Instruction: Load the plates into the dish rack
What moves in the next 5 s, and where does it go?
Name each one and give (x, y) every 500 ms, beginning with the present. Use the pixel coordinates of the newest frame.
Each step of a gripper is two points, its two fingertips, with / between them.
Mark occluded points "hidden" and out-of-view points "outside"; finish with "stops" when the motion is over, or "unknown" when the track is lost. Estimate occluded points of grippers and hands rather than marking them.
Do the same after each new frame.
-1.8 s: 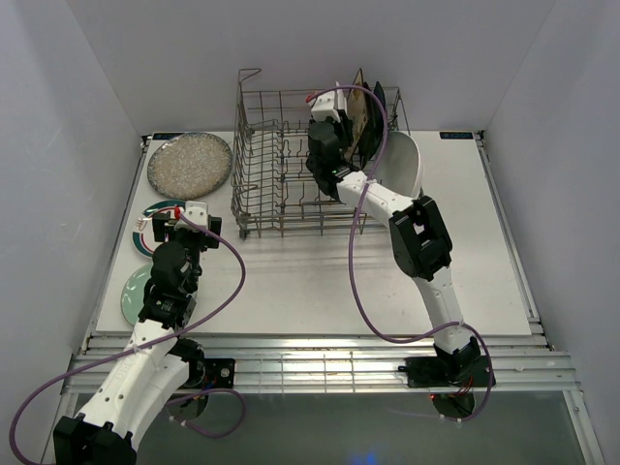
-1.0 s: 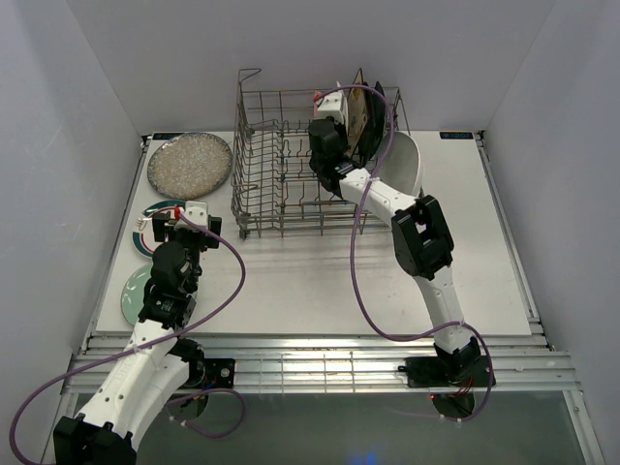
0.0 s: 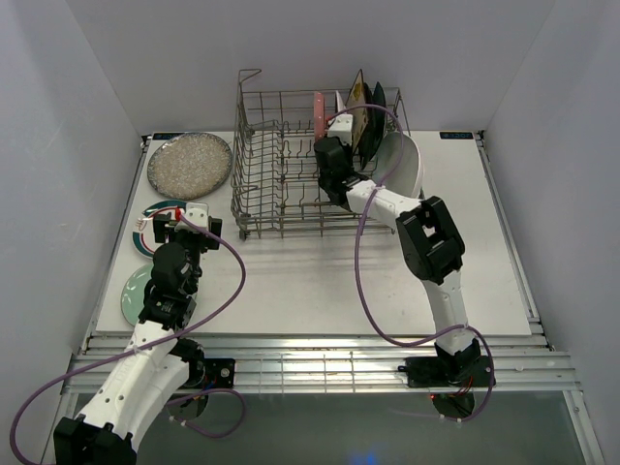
robot's left gripper: (171, 212)/(208, 216) (171, 212)/(208, 216) (172, 213)/(209, 217) (172, 214)/(208, 218) (164, 217)/(198, 220) (159, 222)/(189, 228) (163, 220)/(193, 228) (171, 231)/(198, 242) (176, 231)/(196, 240) (184, 238)/(193, 243) (189, 240)/(191, 241)
robot's right gripper: (339, 149)/(347, 150) (344, 137)/(360, 139) (346, 163)/(367, 163) (340, 207)/(359, 204) (338, 241)/(354, 235) (350, 258)/(366, 250) (355, 262)/(372, 254) stops

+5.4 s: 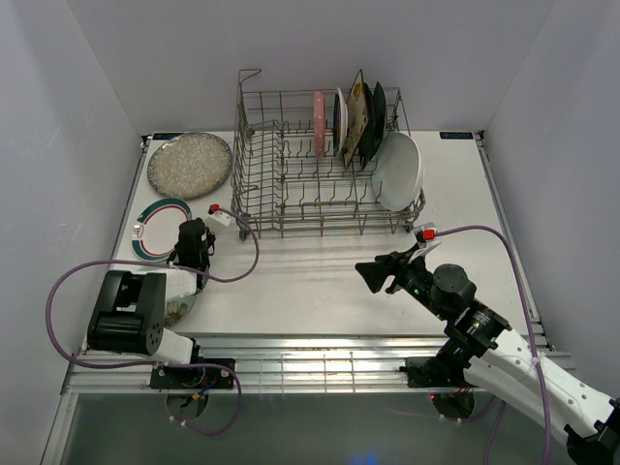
white plate with teal and red rim: (162, 229) (154, 222) (150, 204) (147, 185) (154, 156) (178, 138) (205, 132) (228, 124) (258, 119) (277, 124) (283, 130)
robot's left gripper: (185, 234)/(186, 235) (177, 226)/(179, 226) (173, 207)/(175, 208) (169, 191)/(170, 192) (171, 168)/(172, 169) (187, 150)/(189, 151) (205, 135)/(207, 135) (223, 114)/(224, 114) (263, 104)/(265, 104) (284, 111)/(285, 111) (286, 114)/(287, 114)
robot's right gripper: (356, 264)/(374, 257) (356, 264)/(374, 257) (357, 264)/(375, 257) (358, 264)/(376, 257) (357, 264)/(375, 258) (354, 263)/(372, 256) (336, 260)/(354, 250) (301, 245)/(320, 231) (281, 232)/(307, 216) (284, 206)/(315, 194) (282, 186)/(311, 177)

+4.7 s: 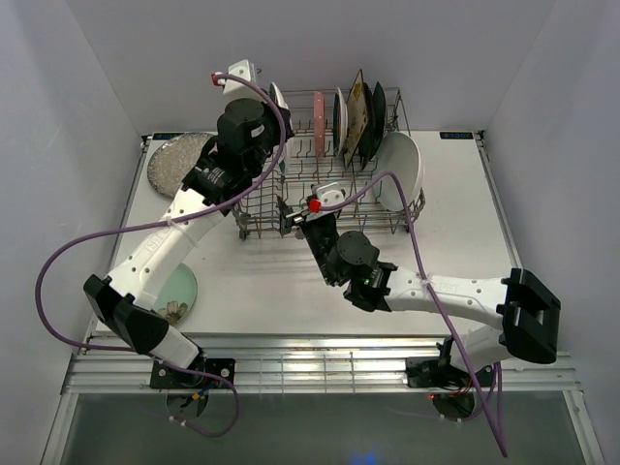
white plate with teal and red rim: (280, 128) (284, 132) (285, 139) (281, 142) (289, 153) (314, 141) (336, 132) (360, 139) hidden hidden hidden
robot's left gripper: (285, 112)/(286, 111) (285, 116)/(286, 115) (287, 124)/(288, 123) (285, 126)/(286, 125) (278, 123)/(297, 115) (266, 120)/(294, 112) (232, 136)/(271, 141) (210, 160)/(252, 176) (208, 194)/(246, 209) (202, 202)/(240, 213) (196, 203)/(235, 213)
robot's right gripper: (280, 195)/(311, 184) (284, 181)/(310, 175) (283, 169)/(300, 165) (294, 164)/(298, 163) (310, 161)/(310, 161) (335, 149)/(335, 149) (357, 141)/(358, 141) (384, 143)/(385, 143) (398, 155)/(399, 155) (400, 160)/(401, 160) (395, 160)/(395, 160)

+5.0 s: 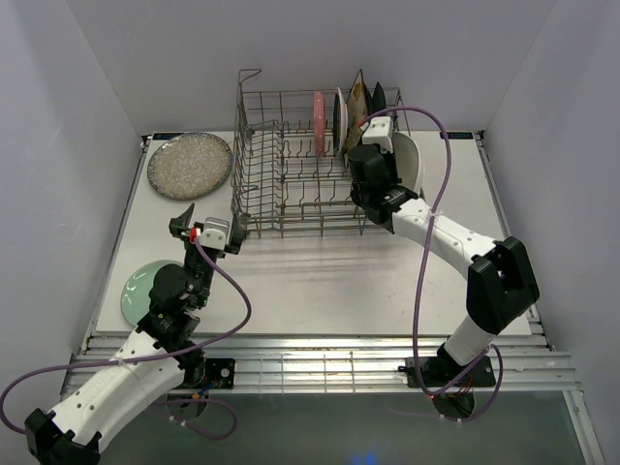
robot's left gripper: (196, 203)/(235, 213) (194, 203)/(233, 213) (195, 203)/(233, 213) (195, 204)/(233, 213) (195, 204)/(234, 214) (195, 204)/(234, 214) (195, 204)/(234, 214) (195, 205)/(233, 214) (187, 205)/(223, 213) (187, 209)/(221, 221) (174, 231)/(205, 241)
robot's right gripper: (394, 159)/(395, 159) (392, 155)/(393, 155) (389, 156)/(390, 156) (383, 166)/(384, 166) (382, 169)/(383, 169) (369, 170)/(382, 169) (378, 167)/(395, 167) (383, 170)/(404, 170) (374, 186)/(398, 184) (367, 218)/(395, 211) (367, 233)/(394, 225)

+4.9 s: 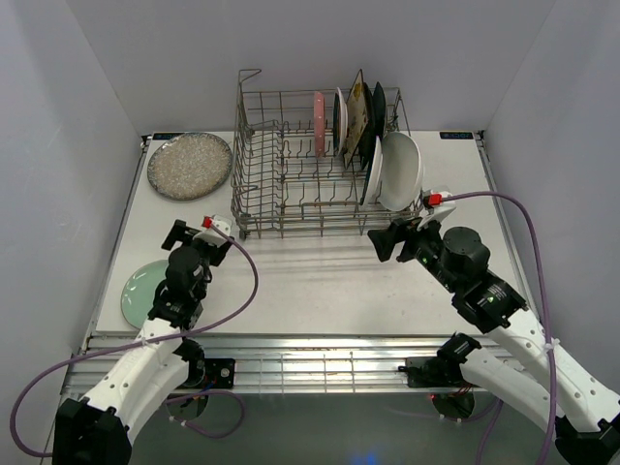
light green plate with flower: (159, 295) (159, 295) (154, 295) (149, 295) (144, 295) (142, 289) (147, 280) (162, 259) (167, 232) hidden (194, 174)
robot's left gripper: (178, 224)/(210, 234) (168, 246)/(197, 257) (170, 266)/(195, 281) (166, 271)/(189, 281) (176, 280)/(180, 282) (176, 280)/(177, 280) (177, 267)/(178, 268) (181, 248)/(182, 248) (177, 216)/(178, 216) (169, 190)/(170, 190) (192, 162)/(193, 162)
robot's right gripper: (370, 231)/(396, 222) (363, 238)/(389, 229) (360, 240)/(385, 232) stops

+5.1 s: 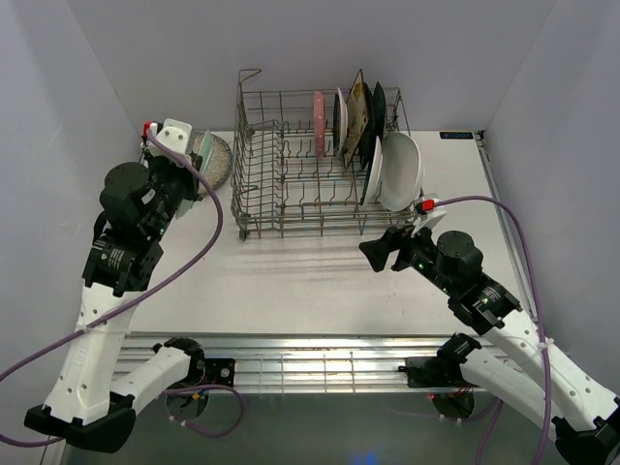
light green plate with flower: (194, 174) (209, 145) (250, 135) (294, 131) (323, 133) (341, 138) (346, 163) (350, 162) (358, 164) (362, 167) (363, 170)
robot's left gripper: (196, 154)/(198, 155) (209, 121)/(210, 121) (243, 106)/(244, 107) (314, 102)/(315, 102) (337, 107)/(338, 107) (347, 107)/(348, 107) (352, 136)/(353, 136) (356, 128)/(357, 128) (363, 134)/(364, 134) (371, 144)/(372, 144) (369, 138)/(370, 137)
robot's right gripper: (361, 244)/(386, 235) (362, 243)/(387, 234) (365, 241)/(391, 233) (368, 242)/(393, 234) (373, 241)/(399, 233) (377, 243)/(403, 236) (379, 245)/(405, 237) (384, 249)/(410, 241) stops

